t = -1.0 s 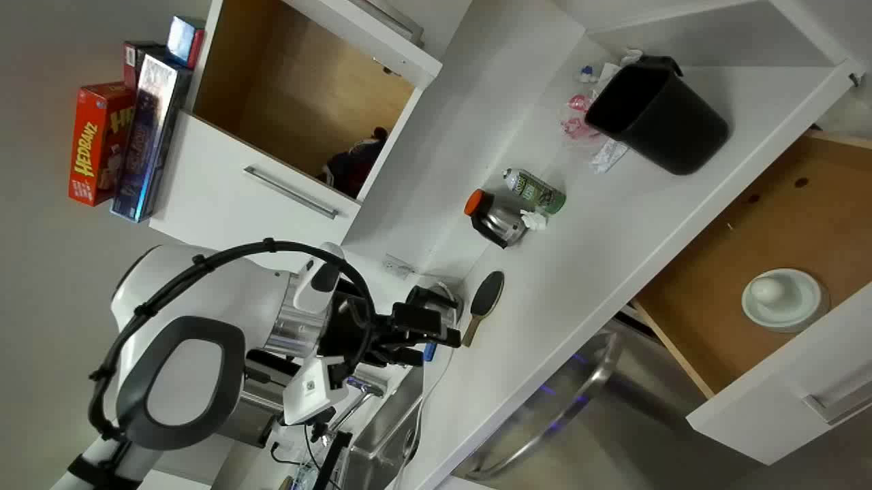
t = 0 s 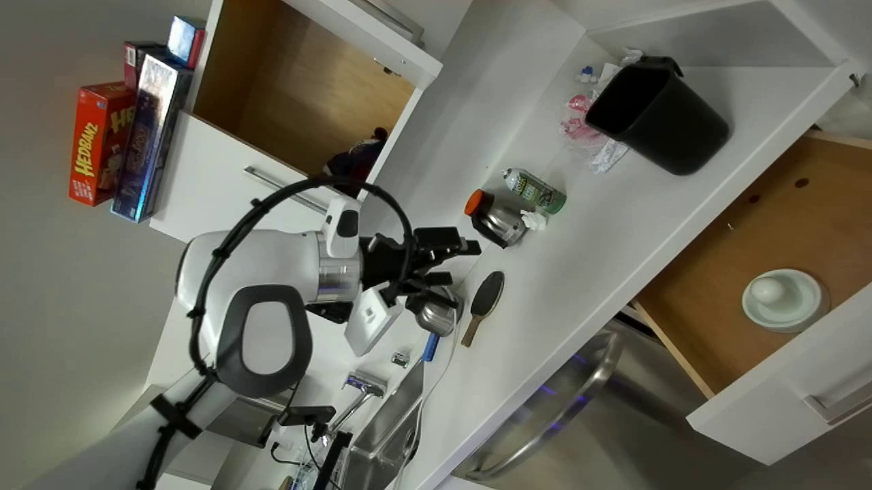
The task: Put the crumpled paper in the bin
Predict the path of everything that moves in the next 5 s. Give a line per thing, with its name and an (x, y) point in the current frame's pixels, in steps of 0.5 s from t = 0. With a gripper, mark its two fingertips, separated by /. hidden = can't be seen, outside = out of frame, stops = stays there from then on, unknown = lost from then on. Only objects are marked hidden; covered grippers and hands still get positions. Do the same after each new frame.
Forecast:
gripper: (477, 246)/(452, 276) (488, 232)/(465, 262) (487, 231)/(464, 261) (497, 205)/(475, 234) (509, 198)/(491, 226) (530, 215)/(512, 241) (529, 215)/(513, 241) (531, 214)/(517, 241) (535, 212)/(521, 238) (534, 211)/(522, 232) (528, 220)/(525, 225)

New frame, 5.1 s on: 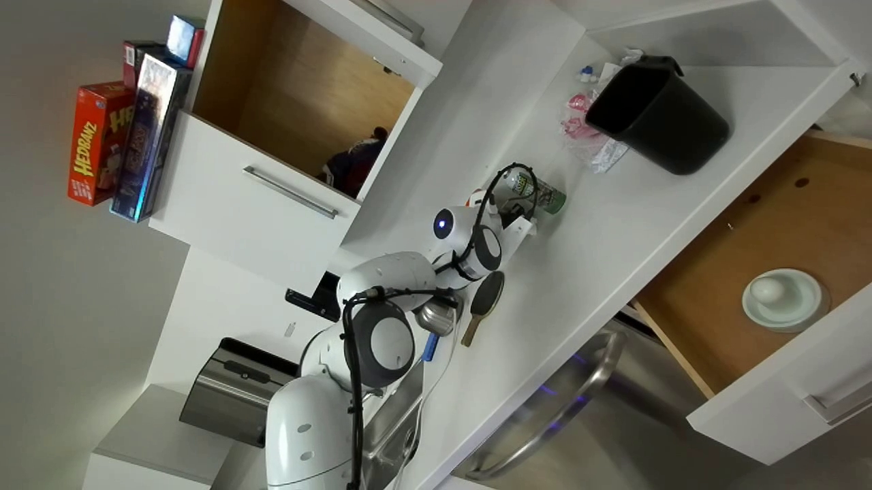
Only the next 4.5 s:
white crumpled paper: (529, 223) (516, 236) (504, 239) (508, 216) (519, 191) (534, 171) (573, 129) (605, 96) (612, 100) (618, 104)
gripper: (524, 224)/(523, 225) (512, 236)/(512, 236) (499, 245)/(499, 246) (502, 224)/(501, 224) (519, 179)/(519, 180) (522, 165)/(522, 166) (557, 110)/(557, 111) (597, 93)/(597, 93) (600, 86)/(599, 87) (594, 92)/(587, 95)

